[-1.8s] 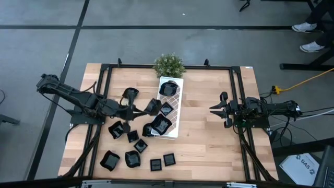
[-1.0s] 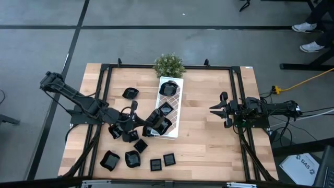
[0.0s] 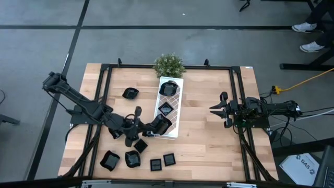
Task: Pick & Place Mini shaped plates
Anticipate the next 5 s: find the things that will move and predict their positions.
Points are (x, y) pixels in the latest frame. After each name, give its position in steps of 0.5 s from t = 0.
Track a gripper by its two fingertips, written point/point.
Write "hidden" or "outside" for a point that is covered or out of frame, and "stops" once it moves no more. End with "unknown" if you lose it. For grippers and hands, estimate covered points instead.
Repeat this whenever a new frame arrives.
robot's left gripper: (151, 130)/(151, 130) (154, 129)/(154, 129) (153, 126)/(153, 126) (153, 125)/(153, 125) (153, 125)/(153, 126) (153, 125)/(152, 127) (150, 121)/(150, 124) (139, 131)/(139, 134) (130, 113)/(130, 116) (129, 100)/(130, 102) (129, 96)/(131, 98)

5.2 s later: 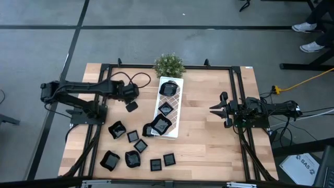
black rounded plate: hidden (130, 93) (130, 93) hidden hidden hidden hidden (134, 90) (139, 87) (143, 85) (145, 84)
robot's left gripper: (131, 96)/(132, 98) (132, 99)/(133, 101) (132, 99)/(133, 101) (132, 98)/(133, 100) (133, 100)/(133, 102) (132, 98)/(132, 99) (133, 98)/(133, 98) (136, 96)/(136, 96) (142, 94)/(142, 94) (145, 92)/(145, 92) (146, 90)/(146, 90)

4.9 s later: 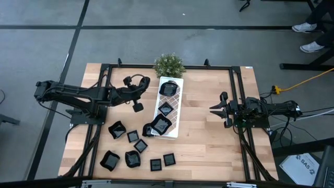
black rounded plate: (145, 84) (148, 84) (154, 85) (164, 86) (166, 86) (168, 87) stops
robot's left gripper: (146, 90)/(146, 90) (147, 89)/(147, 89) (156, 92)/(156, 92) (165, 93)/(165, 93) (166, 92)/(166, 92) (166, 92)/(166, 94) (166, 91)/(167, 94) (162, 90)/(163, 92) (153, 91)/(154, 94) (143, 95)/(144, 98) (140, 108)/(141, 111)

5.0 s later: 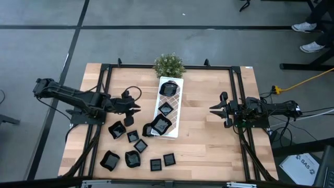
robot's left gripper: (140, 108)/(141, 111) (135, 118)/(135, 120) (133, 124)/(133, 126) (132, 127)/(132, 130) (131, 130)/(131, 132) (129, 134)/(129, 137) (127, 136)/(127, 139) (123, 142)/(123, 144) (118, 147)/(118, 149) stops

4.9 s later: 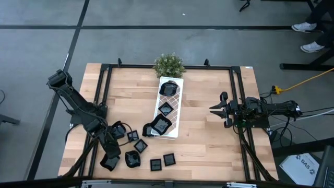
black wavy square plate: (117, 130) (117, 130) (117, 130) (117, 130) (117, 129) (117, 129) (119, 128) (120, 126) (123, 120) (127, 110) (134, 98)
robot's left gripper: (117, 147)/(117, 149) (119, 145)/(119, 148) (119, 139)/(120, 141) (117, 137)/(119, 139) (118, 136)/(120, 140) (117, 136)/(119, 139) (118, 137)/(118, 137) (121, 134)/(121, 134) (124, 127)/(124, 127) (129, 118)/(129, 118) (134, 105)/(134, 105)

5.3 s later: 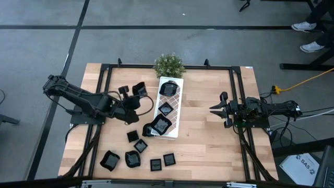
black wavy square plate: (139, 90) (146, 98) (153, 106) (159, 114) (159, 121) (157, 120) (157, 119) (159, 121) (161, 124) stops
robot's left gripper: (139, 100)/(139, 100) (150, 101)/(150, 101) (152, 108)/(152, 108) (152, 122)/(152, 122) (153, 126)/(153, 126) (152, 125)/(152, 126) (152, 124)/(152, 125) (152, 124)/(151, 125) (153, 123)/(152, 127) (147, 128)/(146, 132) (140, 122)/(139, 126)

